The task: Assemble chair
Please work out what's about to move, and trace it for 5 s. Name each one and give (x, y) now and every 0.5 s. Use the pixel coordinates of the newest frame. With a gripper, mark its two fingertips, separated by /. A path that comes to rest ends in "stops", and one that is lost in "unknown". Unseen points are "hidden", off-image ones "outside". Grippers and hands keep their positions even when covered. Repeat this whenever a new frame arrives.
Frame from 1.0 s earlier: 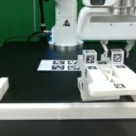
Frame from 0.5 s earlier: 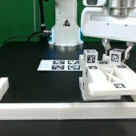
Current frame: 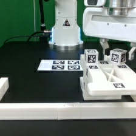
white tagged cube nut: (118, 56) (118, 56) (118, 56) (119, 56) (120, 56) (121, 56) (121, 56) stops
gripper: (109, 55)/(127, 59) (106, 56)/(133, 57) (108, 58)/(131, 56) (111, 58)/(126, 56) (114, 58)/(123, 57) (115, 57)/(126, 58) (117, 56)/(127, 58) (110, 56)/(135, 58) (109, 57)/(134, 56) (112, 59)/(130, 55) (115, 59)/(126, 56)

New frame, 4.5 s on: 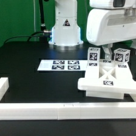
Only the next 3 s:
white tagged cube nut: (122, 56) (122, 56) (122, 56) (123, 56) (120, 55) (118, 55) (118, 55)
white chair assembly: (108, 76) (107, 76) (106, 76) (106, 75) (99, 73) stops
gripper: (112, 59)/(130, 55) (115, 59)/(126, 56) (116, 58)/(126, 57) (117, 57)/(128, 58) (115, 56)/(125, 58) (109, 55)/(131, 60) (115, 35)/outside

